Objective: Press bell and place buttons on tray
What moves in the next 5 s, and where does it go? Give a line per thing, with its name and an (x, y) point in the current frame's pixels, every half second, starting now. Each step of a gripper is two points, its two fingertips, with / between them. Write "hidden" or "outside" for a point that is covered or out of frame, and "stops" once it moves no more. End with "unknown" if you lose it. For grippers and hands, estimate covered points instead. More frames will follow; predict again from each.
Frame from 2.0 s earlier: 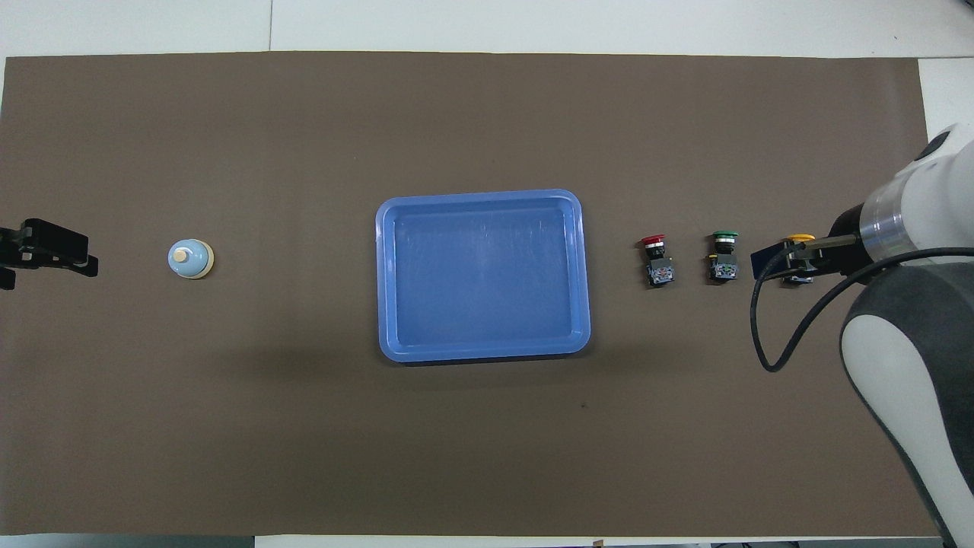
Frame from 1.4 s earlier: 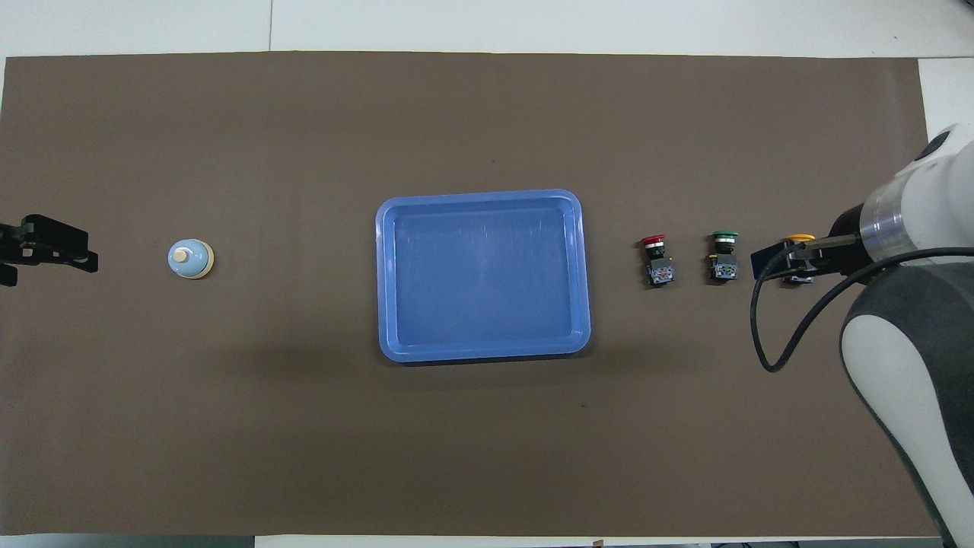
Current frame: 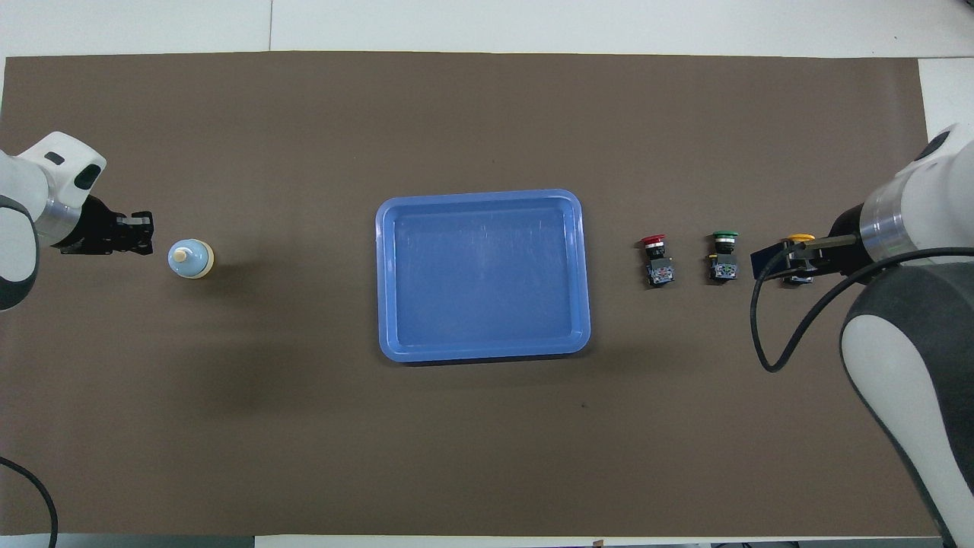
robot's left gripper: (140, 244)/(140, 244) (174, 256)/(173, 256) (168, 252)/(167, 252) (135, 241)/(123, 243) (112, 271)/(41, 286) (107, 283)/(30, 298) (102, 276)/(24, 291) stops
robot's right gripper: (840, 265)/(762, 272) (840, 265)/(762, 272) (840, 265)/(762, 272) (840, 265)/(762, 272) (840, 265)/(762, 272) (840, 265)/(762, 272) (866, 250)/(791, 250) (834, 230)/(773, 225) (843, 253)/(787, 248) (828, 271)/(774, 268) (818, 273)/(774, 271)

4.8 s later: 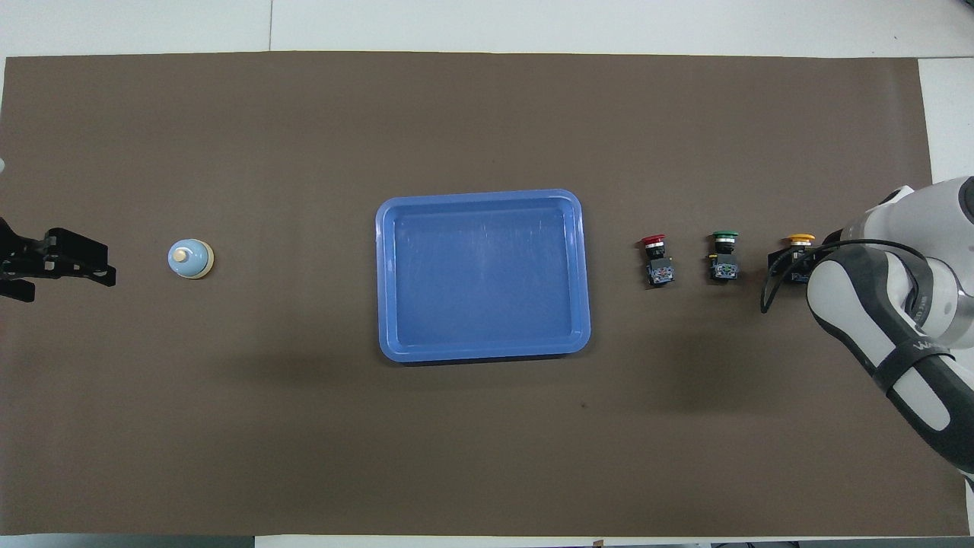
yellow push button: (799, 260) (795, 256) (745, 232) (589, 258) (552, 282) stops
robot's right gripper: (825, 272)/(772, 270) (805, 272)/(781, 271) (737, 239)/(713, 242) (579, 283)/(555, 289) (565, 293)/(542, 297) (560, 297)/(537, 300) (572, 293)/(526, 296) (680, 233)/(625, 235) (739, 247)/(685, 245) (748, 266)/(695, 261) (740, 275)/(697, 270)

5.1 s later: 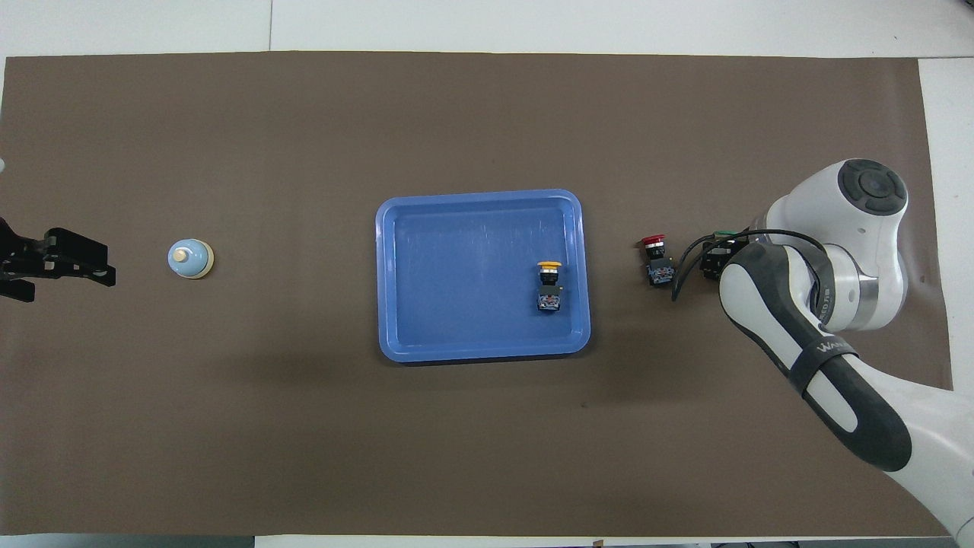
green push button: (724, 257) (713, 235) hidden hidden hidden hidden (495, 283) stops
robot's right gripper: (736, 274)/(706, 270) (729, 253)/(706, 253) (564, 272)/(539, 275) (526, 289)/(502, 291) (508, 297)/(485, 298) (518, 298)/(479, 299) (596, 253)/(539, 253) (703, 237)/(648, 240) (695, 247)/(643, 251) (693, 257)/(641, 262) (682, 268)/(648, 271)

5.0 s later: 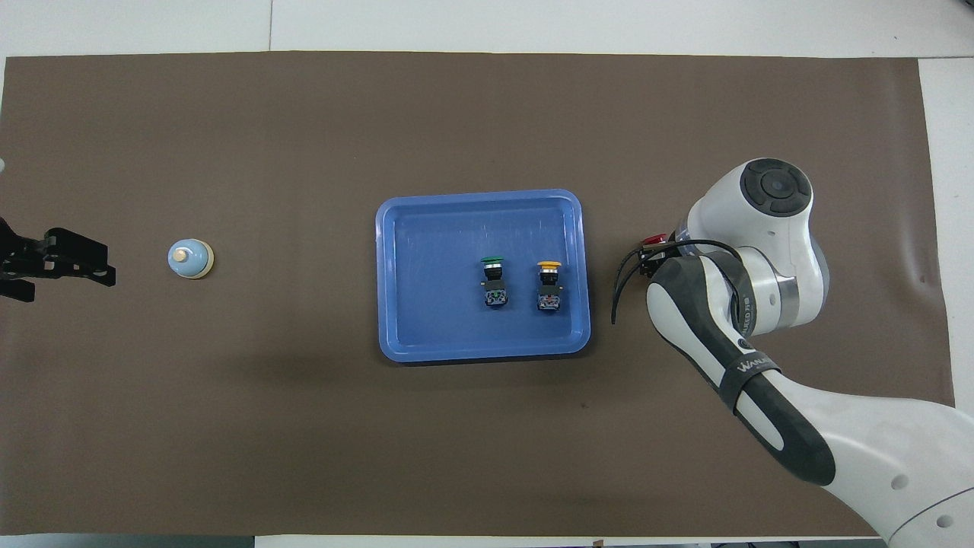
red push button: (657, 260) (641, 243) hidden hidden hidden hidden hidden (441, 274) stops
robot's right gripper: (681, 268)/(648, 271) (659, 254)/(636, 257) (526, 274)/(500, 276) (460, 281)/(435, 282) (452, 282)/(428, 283) (462, 283)/(420, 283) (520, 249)/(459, 249) (695, 216)/(624, 224) (803, 228)/(728, 237) (845, 231)/(769, 236) (860, 235)/(783, 239)

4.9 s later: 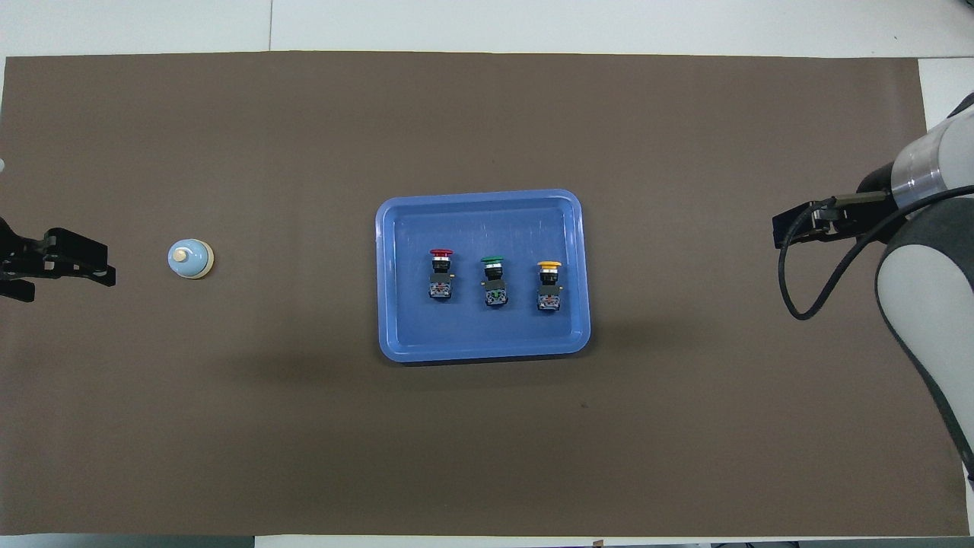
robot's left gripper: (100, 275)/(23, 291) (100, 275)/(23, 291) (100, 275)/(23, 291) (100, 275)/(23, 291) (100, 275)/(23, 291) (95, 265)/(20, 281) (85, 249)/(79, 251) (143, 235)/(142, 235) (169, 247)/(168, 247) (169, 248)/(169, 248) (128, 231)/(82, 242)

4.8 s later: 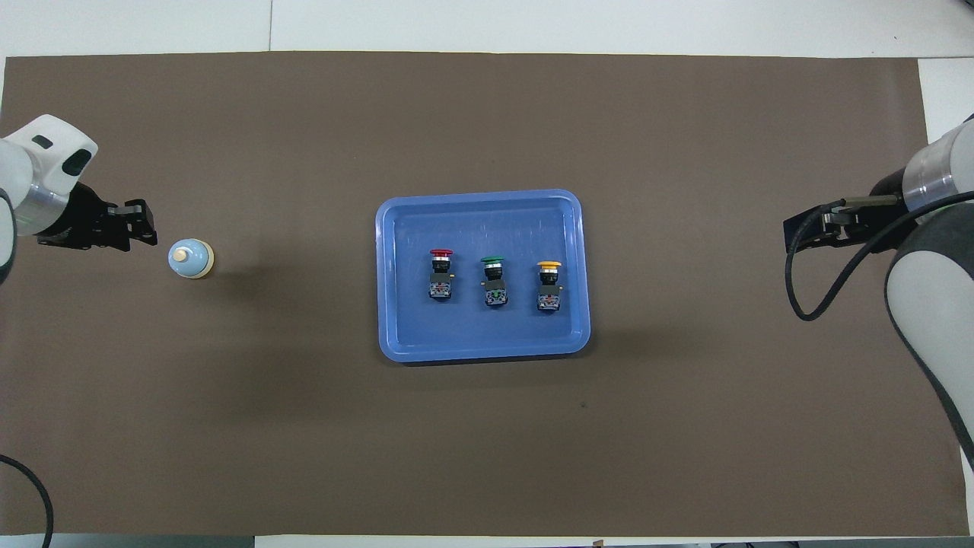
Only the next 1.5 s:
robot's left gripper: (146, 235)/(121, 241) (110, 257)/(38, 274) (94, 264)/(19, 281) (91, 252)/(15, 269)

